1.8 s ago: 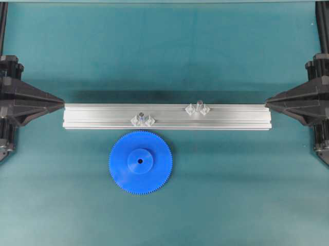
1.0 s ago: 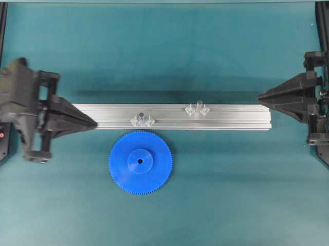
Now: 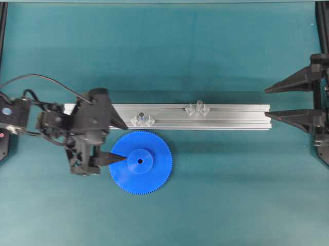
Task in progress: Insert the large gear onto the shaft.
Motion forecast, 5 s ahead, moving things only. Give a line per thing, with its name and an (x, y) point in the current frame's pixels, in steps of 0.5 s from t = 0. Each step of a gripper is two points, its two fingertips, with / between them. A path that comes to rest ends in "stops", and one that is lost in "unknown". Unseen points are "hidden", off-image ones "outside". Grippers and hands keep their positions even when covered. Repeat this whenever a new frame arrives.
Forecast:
robot's left gripper: (129, 127)/(125, 163) (137, 138)/(135, 172) (146, 142)/(145, 175) (147, 144)/(146, 176) (143, 144)/(142, 176) (142, 146)/(140, 178) (139, 147)/(137, 179) (138, 147)/(135, 179) (138, 149)/(134, 181) (135, 149)/(132, 181) (134, 152)/(130, 184)
robot's right gripper: (267, 116)/(267, 88) (269, 119)/(269, 92) (270, 121)/(270, 94) (273, 121)/(272, 94) stops

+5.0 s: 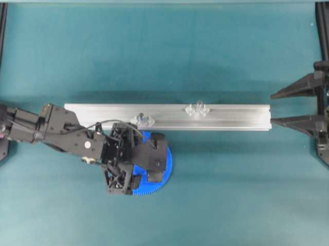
large blue gear: (140, 162) (140, 162) (139, 165) (139, 170) (158, 143) (182, 114) (197, 108) (199, 106) (201, 103) stops
robot's left gripper: (134, 152)/(130, 184) (134, 153)/(130, 184) (139, 155)/(134, 183) (145, 161)/(138, 189) (163, 126)/(158, 157) (190, 95)/(183, 125) (206, 91)/(199, 121) (210, 91)/(204, 120) (211, 86)/(205, 115) (210, 85)/(205, 114) (205, 84)/(203, 113)
robot's right gripper: (273, 122)/(273, 94) (274, 122)/(273, 94) (274, 122)/(273, 95) (274, 122)/(274, 95) (274, 122)/(274, 95) (275, 122)/(275, 95) (277, 120)/(276, 93) (277, 119)/(277, 92) stops

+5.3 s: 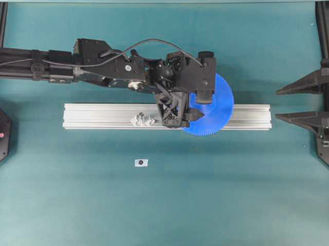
robot's left gripper: (197, 85)/(196, 116) (186, 87)/(184, 118) (204, 81)/(201, 113) (207, 81)/(203, 112) (208, 80)/(204, 112) (206, 81)/(201, 113) (212, 81)/(207, 114) (211, 81)/(206, 114) (216, 74)/(211, 109) (214, 75)/(210, 110) (187, 75)/(183, 111)

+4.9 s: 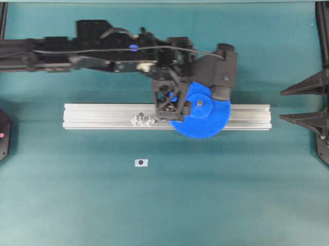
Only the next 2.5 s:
robot's left gripper: (195, 76)/(190, 111) (174, 72)/(172, 110) (153, 82)/(153, 120) (133, 87)/(133, 126) (120, 95)/(118, 133) (116, 94)/(114, 133)

